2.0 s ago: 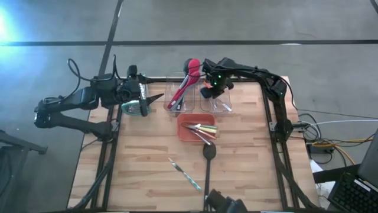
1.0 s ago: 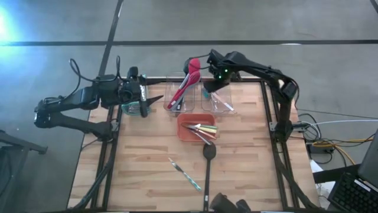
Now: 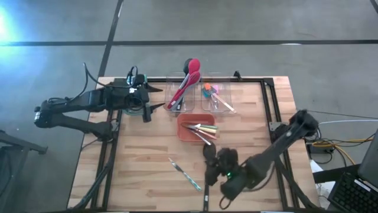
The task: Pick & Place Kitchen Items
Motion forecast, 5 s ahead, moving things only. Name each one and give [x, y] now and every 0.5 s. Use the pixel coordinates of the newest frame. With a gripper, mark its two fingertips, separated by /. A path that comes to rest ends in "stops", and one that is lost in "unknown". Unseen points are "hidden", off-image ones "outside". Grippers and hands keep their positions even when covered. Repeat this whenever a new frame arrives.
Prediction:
black slotted spoon: [208, 173] [208, 173] [208, 173] [208, 173] [210, 173] [219, 173] [225, 169] [218, 145] [215, 131] stops
robot's left gripper: [162, 90]/[165, 102] [162, 90]/[165, 102] [162, 90]/[165, 102] [163, 90]/[165, 102] [164, 91]/[166, 103] [164, 91]/[166, 103] [164, 91]/[166, 103] [174, 112]/[173, 122] [190, 124]/[186, 134] [207, 135]/[200, 144] [217, 137]/[210, 146]
robot's right gripper: [205, 159]/[208, 157] [207, 166]/[210, 166] [207, 164]/[213, 163] [206, 161]/[213, 160] [209, 160]/[214, 160] [216, 161]/[216, 161] [226, 159]/[226, 159] [216, 138]/[216, 138] [212, 124]/[212, 124] stops

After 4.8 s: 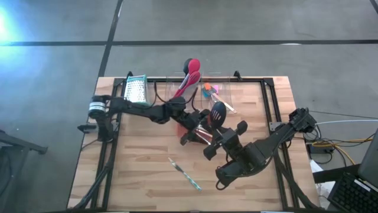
black slotted spoon: [215, 128] [215, 128] [215, 129] [204, 113] [187, 82] [186, 74] [187, 77] [187, 79] [187, 82] [188, 87] [188, 87]
robot's left gripper: [214, 134]/[208, 143] [216, 141]/[212, 146] [215, 142]/[214, 143] [204, 130]/[203, 131] [185, 88]/[184, 88] [184, 81]/[184, 81] [184, 86]/[184, 87] [183, 90]/[183, 91] [182, 89]/[183, 90] [185, 78]/[185, 81] [181, 76]/[180, 79]
robot's right gripper: [212, 123]/[212, 123] [212, 123]/[212, 123] [212, 125]/[212, 125] [216, 138]/[219, 134] [219, 141]/[221, 138] [219, 139]/[222, 137] [220, 139]/[222, 137] [220, 139]/[222, 137] [220, 139]/[222, 137] [220, 141]/[222, 139] [217, 144]/[219, 142]

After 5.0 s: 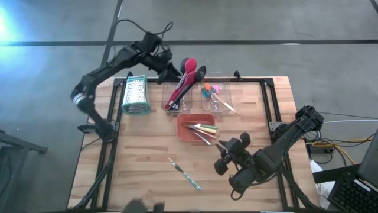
knife with teal patterned handle: [185, 175] [185, 175] [185, 175] [185, 175] [185, 175] [185, 175] [185, 175] [185, 175] [188, 171] [194, 161] [192, 146]
robot's left gripper: [181, 76]/[180, 79] [164, 97]/[162, 103] [156, 101]/[154, 108] [159, 110]/[157, 117] [153, 131]/[148, 137] [159, 132]/[157, 139] [158, 139]/[156, 145] stops
robot's right gripper: [217, 144]/[219, 142] [201, 169]/[202, 166] [193, 185]/[194, 183] [191, 182]/[193, 180] [190, 186]/[193, 181] [189, 186]/[192, 180] [191, 184]/[194, 179] [194, 179]/[194, 179] [194, 177]/[194, 176] [200, 166]/[201, 166] [199, 151]/[199, 150]

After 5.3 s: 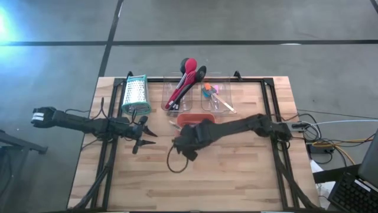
knife with teal patterned handle: [189, 134] [211, 130] [207, 133] [202, 131] stops
robot's left gripper: [157, 137]/[156, 143] [157, 137]/[156, 143] [157, 137]/[156, 143] [157, 137]/[156, 143] [157, 137]/[156, 143] [157, 137]/[156, 143] [157, 137]/[155, 143] [153, 133]/[151, 139] [149, 130]/[148, 137] stops
robot's right gripper: [197, 140]/[197, 139] [218, 136]/[218, 136] [215, 138]/[216, 138] [210, 134]/[211, 134] [207, 133]/[207, 132] [204, 134]/[206, 130] [201, 132]/[205, 126] [210, 143]/[212, 139] [217, 141]/[218, 141] [221, 130]/[221, 130] [226, 125]/[226, 125]

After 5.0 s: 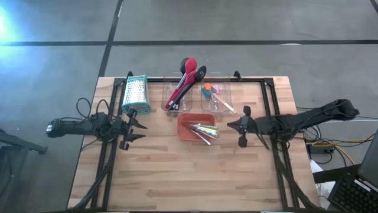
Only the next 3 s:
robot's right gripper: [226, 125]/[226, 125] [231, 125]/[231, 125] [232, 124]/[232, 124] [236, 120]/[236, 120] [239, 117]/[239, 117] stops

